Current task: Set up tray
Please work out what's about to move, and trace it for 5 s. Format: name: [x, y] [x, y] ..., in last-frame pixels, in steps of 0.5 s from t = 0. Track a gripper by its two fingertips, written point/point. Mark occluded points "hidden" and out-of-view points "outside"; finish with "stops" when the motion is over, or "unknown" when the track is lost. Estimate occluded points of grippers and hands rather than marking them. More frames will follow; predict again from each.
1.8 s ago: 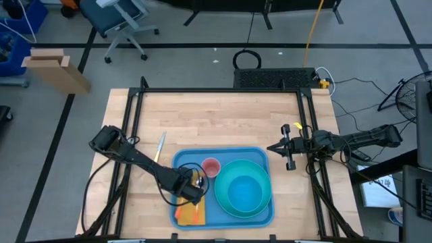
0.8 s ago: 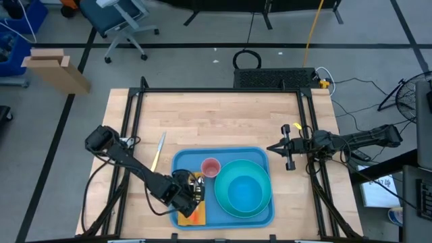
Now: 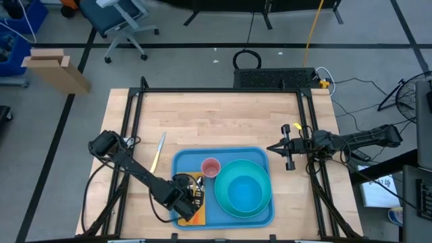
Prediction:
knife with cream handle: [159, 152] [159, 152] [159, 152] [159, 152] [159, 152] [159, 152] [161, 153] [171, 157] [183, 165] [183, 179] [182, 194]
robot's left gripper: [189, 195]/[191, 195] [166, 168]/[169, 170] [145, 154]/[145, 155] [159, 153]/[170, 158] [154, 151]/[165, 156] [153, 157]/[161, 162] [158, 160]/[159, 160] [168, 152]/[170, 153] [186, 177]/[188, 178] [189, 200]/[191, 201] [182, 200]/[184, 200]

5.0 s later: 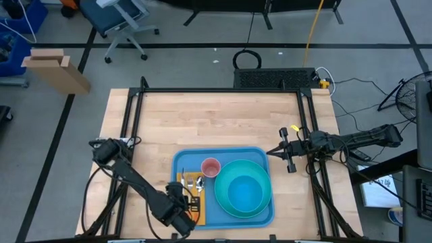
robot's left gripper: [182, 200]/[184, 200] [178, 202]/[180, 202] [180, 202]/[182, 202] [181, 203]/[186, 203] [174, 200]/[187, 203] [192, 168]/[192, 169] [185, 149]/[185, 149] [174, 144]/[174, 144] [171, 149]/[171, 149] [168, 145]/[168, 145] [167, 144]/[167, 144]
robot's right gripper: [267, 153]/[267, 153] [267, 153]/[267, 153] [267, 153]/[267, 153] [267, 153]/[267, 153] [267, 152]/[267, 152] [269, 151]/[269, 151] [268, 139]/[268, 139] [271, 144]/[271, 144] [274, 144]/[274, 144] [276, 148]/[276, 148] [273, 147]/[273, 147]

